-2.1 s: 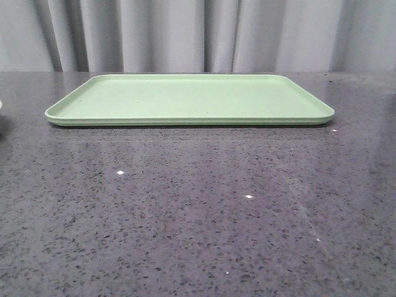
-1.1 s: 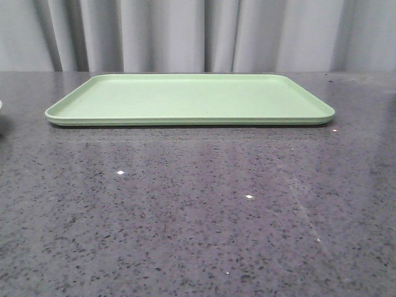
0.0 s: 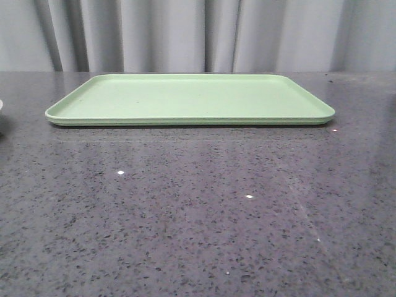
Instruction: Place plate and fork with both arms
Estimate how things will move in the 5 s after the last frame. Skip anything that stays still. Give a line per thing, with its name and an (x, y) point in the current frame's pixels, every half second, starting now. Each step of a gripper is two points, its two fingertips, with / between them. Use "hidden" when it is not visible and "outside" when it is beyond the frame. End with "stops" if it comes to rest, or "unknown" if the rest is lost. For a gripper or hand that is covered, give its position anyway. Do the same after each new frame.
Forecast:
cream plate: (1, 106) (3, 105) (4, 105) (7, 40) (6, 2) (103, 16) (175, 46) (197, 73) (197, 86) (196, 90) (196, 91)
yellow fork: hidden hidden hidden hidden hidden (146, 17) (177, 43) (198, 72) (198, 85) (197, 88) (197, 89)
light blue spoon: hidden hidden hidden hidden hidden (129, 19) (159, 42) (180, 69) (180, 82) (179, 86) (179, 87)
left gripper: outside outside outside outside outside (74, 33)/(85, 24) (110, 52)/(120, 46) (136, 76)/(145, 71) (136, 88)/(146, 84) (136, 92)/(145, 88) (129, 97)/(152, 87)

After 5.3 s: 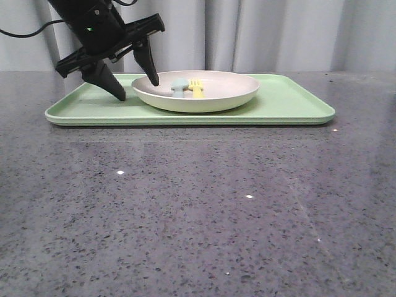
left gripper: (123, 100)/(157, 85) (104, 64)/(141, 52) outside outside outside outside outside outside outside outside outside
right gripper: outside outside outside outside outside outside outside (202, 28)/(233, 29) (196, 66)/(225, 66) (189, 83)/(217, 82) (188, 93)/(216, 93)

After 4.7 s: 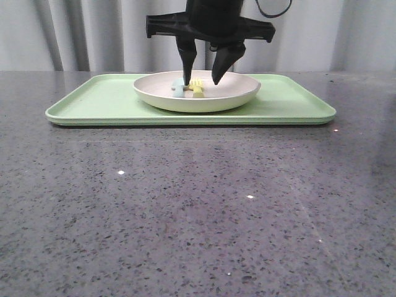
yellow fork: (197, 89) (197, 89) (198, 90) (199, 90) (200, 88) (209, 72) (251, 45) (284, 50) (283, 80) (282, 92) (281, 101)
right gripper: (187, 85)/(215, 85) (188, 97)/(216, 97) (193, 98)/(213, 97) (196, 98)/(211, 98) (197, 96)/(212, 95) (203, 78)/(219, 76) (245, 52)/(261, 49) (278, 58)/(295, 54) (278, 88)/(295, 84) (277, 99)/(294, 95) (275, 102)/(295, 99)

